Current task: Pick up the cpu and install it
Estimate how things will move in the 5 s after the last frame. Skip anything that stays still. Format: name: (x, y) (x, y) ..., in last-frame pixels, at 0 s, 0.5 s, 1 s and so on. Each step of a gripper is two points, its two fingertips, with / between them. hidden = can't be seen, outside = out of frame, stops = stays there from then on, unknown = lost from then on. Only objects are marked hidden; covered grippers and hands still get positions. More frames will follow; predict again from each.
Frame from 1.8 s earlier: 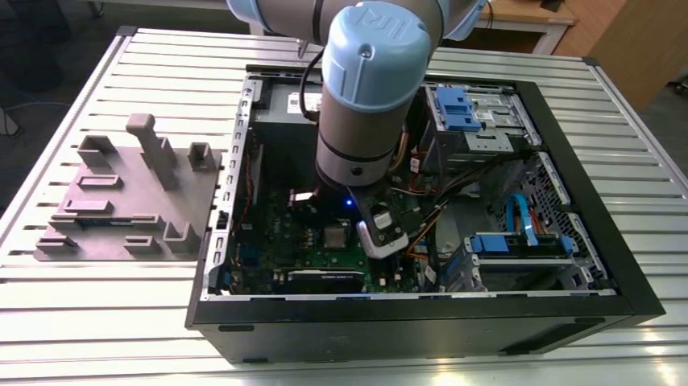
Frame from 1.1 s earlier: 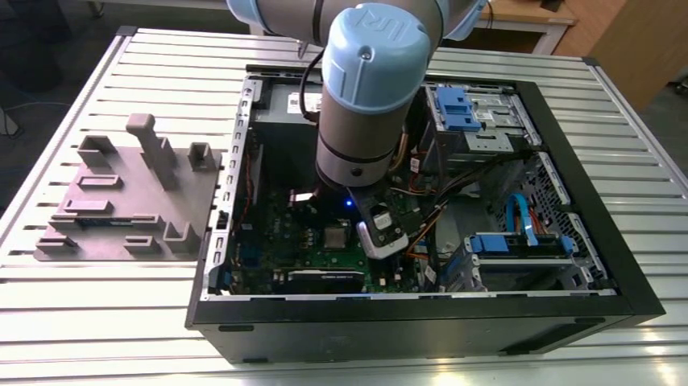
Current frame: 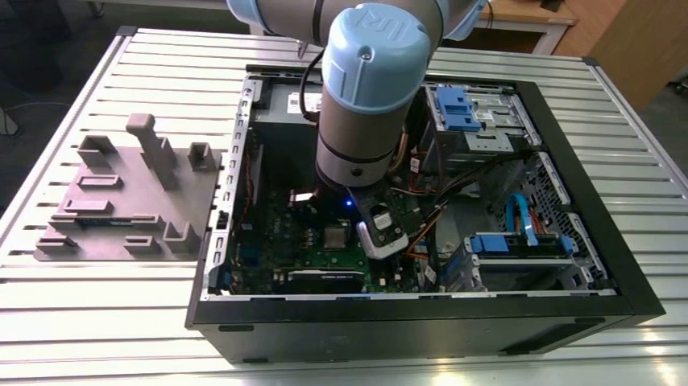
gripper: (351, 241)/(326, 240) (353, 241)/(323, 239) (353, 241)/(323, 239) (353, 239)/(323, 237) (352, 237)/(325, 236) (345, 237)/(332, 236) (339, 236)/(338, 236) stops

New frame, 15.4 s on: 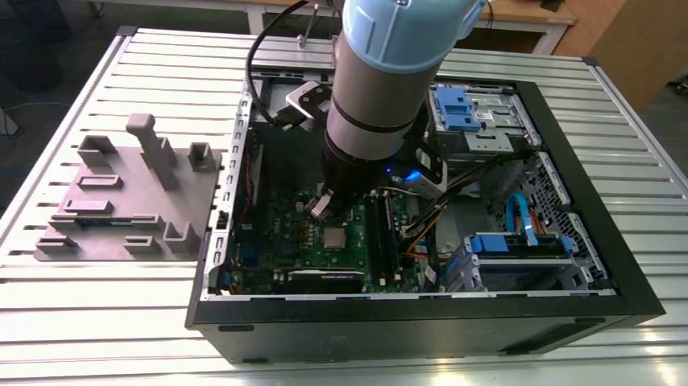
gripper: (339, 220)/(339, 220) (344, 220)/(344, 220) (347, 219)/(347, 219) (347, 217)/(347, 217) (347, 207)/(347, 207) (347, 202)/(346, 202) (344, 203)/(344, 203) (344, 198)/(344, 198) (349, 196)/(349, 196) (356, 197)/(356, 197) (362, 197)/(362, 197)

